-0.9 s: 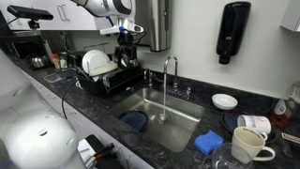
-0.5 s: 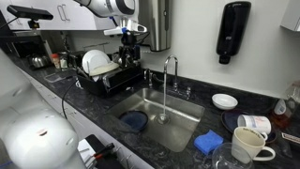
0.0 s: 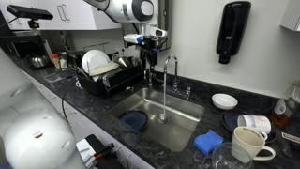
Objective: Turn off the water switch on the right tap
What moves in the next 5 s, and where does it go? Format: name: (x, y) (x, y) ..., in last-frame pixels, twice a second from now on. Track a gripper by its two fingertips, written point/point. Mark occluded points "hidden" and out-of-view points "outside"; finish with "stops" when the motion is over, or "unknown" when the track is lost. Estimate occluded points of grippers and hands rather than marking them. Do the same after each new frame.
black robot gripper: (144, 70)/(153, 69) (161, 73)/(163, 71) (165, 76)/(170, 73) (168, 79)/(177, 75) (172, 83)/(183, 78) (178, 89)/(187, 84) (181, 94)/(188, 89) (181, 94)/(189, 89) (181, 94)/(189, 89) (185, 93)/(191, 89) (190, 93)/(195, 90)

